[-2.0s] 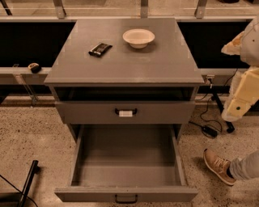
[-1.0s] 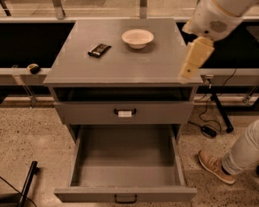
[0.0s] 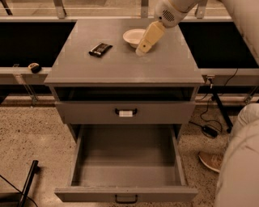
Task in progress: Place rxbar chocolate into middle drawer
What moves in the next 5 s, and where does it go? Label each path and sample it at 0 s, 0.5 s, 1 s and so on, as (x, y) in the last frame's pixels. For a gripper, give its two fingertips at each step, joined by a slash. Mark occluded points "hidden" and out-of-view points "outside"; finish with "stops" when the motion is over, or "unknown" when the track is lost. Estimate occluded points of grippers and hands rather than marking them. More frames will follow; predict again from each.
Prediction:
robot gripper with yellow fingers: (139, 54)/(154, 18) (122, 55)/(138, 22) (116, 55)/(132, 25) (112, 52)/(128, 24) (103, 49)/(119, 22) (95, 50)/(111, 25) (90, 53)/(107, 29) (88, 54)/(105, 32) (87, 56)/(103, 36) (88, 55)/(92, 49) (88, 55)/(92, 50)

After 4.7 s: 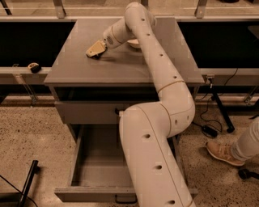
dark rxbar chocolate bar: (97, 52) (97, 52) (97, 48) (98, 44) (101, 43) (105, 49) (104, 54) (104, 54) (99, 61) (94, 74) (102, 99)
robot gripper with yellow fingers: (88, 55)/(92, 50) (88, 55)/(92, 50) (89, 51)/(93, 45) (91, 48)/(96, 40) (95, 48)/(100, 38) (98, 54)/(102, 41) (97, 60)/(100, 44) (97, 60)/(100, 43) (91, 68)/(94, 47) (86, 82)/(87, 59) (92, 108)/(94, 84)

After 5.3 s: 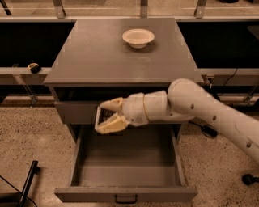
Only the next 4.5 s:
dark rxbar chocolate bar: (108, 120) (108, 133) (112, 155) (115, 165) (119, 165) (125, 161) (128, 159) (128, 159) stops
robot gripper with yellow fingers: (98, 129)/(100, 106) (98, 141)/(100, 119) (104, 163)/(108, 142) (108, 172)/(112, 152) (113, 172)/(117, 153) (118, 168)/(121, 150) (121, 166)/(125, 149) (121, 166)/(125, 149) (122, 166)/(125, 150) (125, 173)/(130, 142)

